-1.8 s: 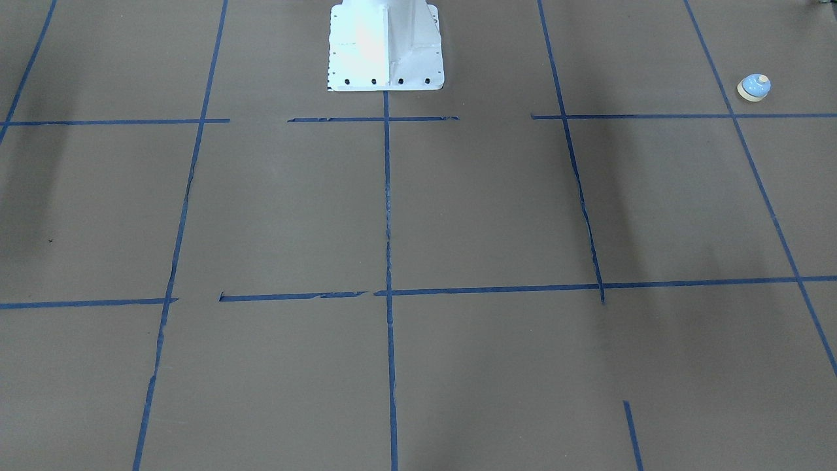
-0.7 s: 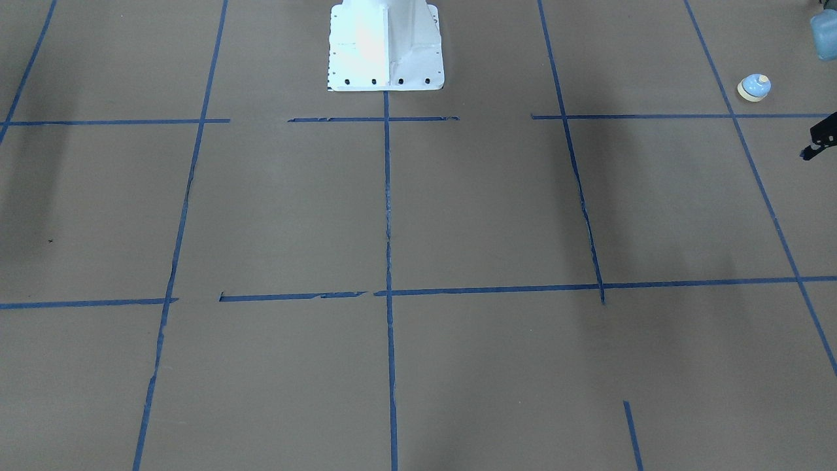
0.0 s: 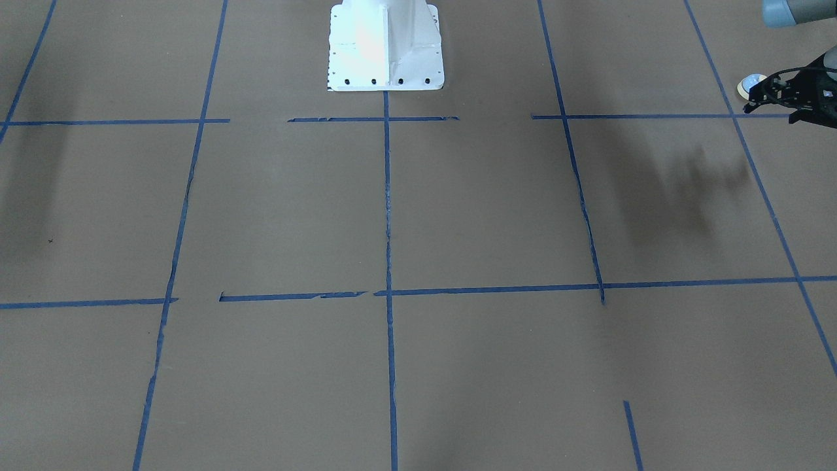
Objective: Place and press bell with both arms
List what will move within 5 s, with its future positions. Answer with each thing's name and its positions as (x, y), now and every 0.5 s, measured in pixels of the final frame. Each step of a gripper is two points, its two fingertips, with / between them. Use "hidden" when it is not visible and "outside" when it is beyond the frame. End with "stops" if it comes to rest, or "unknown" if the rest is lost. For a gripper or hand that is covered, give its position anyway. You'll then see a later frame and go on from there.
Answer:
light blue bell: (753, 88) (753, 88) (753, 88) (753, 88) (753, 91) (752, 98) (749, 110) (724, 157) (633, 179) (540, 200) (449, 221)
robot's left gripper: (791, 120)/(750, 110) (781, 101)/(743, 92) (776, 94)/(739, 85) (777, 89)/(740, 81) (777, 88)/(741, 79) (765, 90)/(739, 83) (765, 111)/(736, 104) (739, 157)/(708, 152) (654, 186)/(622, 184) (540, 196)/(508, 200) (463, 212)/(432, 221)

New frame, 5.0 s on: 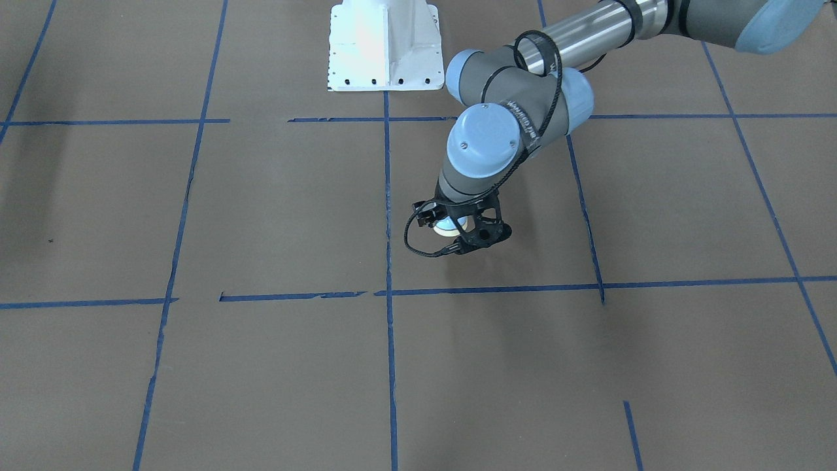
light blue bell: (450, 221) (425, 232) (400, 242) (393, 252) stops
robot's left gripper: (465, 210)/(434, 220) (423, 239)/(392, 249) (407, 236)/(376, 245) (408, 235)/(373, 246) (419, 238)/(375, 251) (497, 216)/(449, 222) (602, 181)/(551, 180) (761, 169)/(704, 164) outside/(832, 134) outside outside
robot's right gripper: outside outside outside outside outside outside outside (91, 187)/(33, 209) (234, 183)/(177, 200) (348, 196)/(294, 205) (417, 228)/(372, 232)

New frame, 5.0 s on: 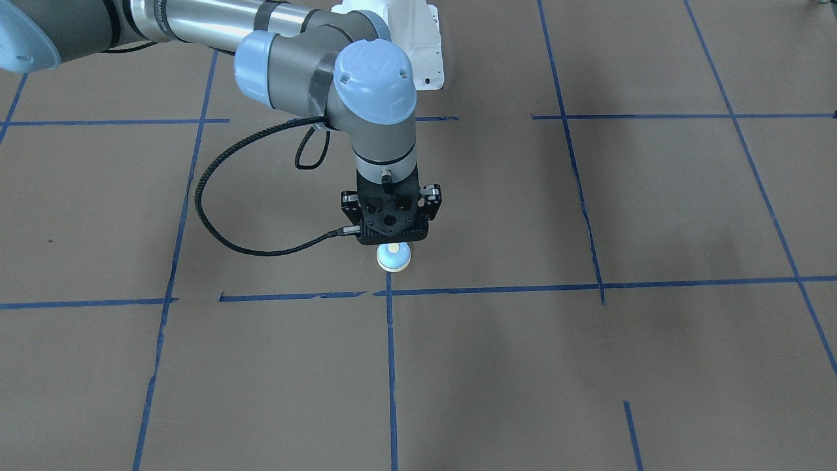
robot's right gripper: (417, 227)/(371, 231) (396, 241)/(396, 241) (397, 251)/(397, 251) (396, 251)/(396, 251) (391, 251)/(391, 251) (392, 250)/(392, 250) (392, 242)/(383, 243) (291, 264)/(240, 275) (77, 248)/(15, 269) outside outside

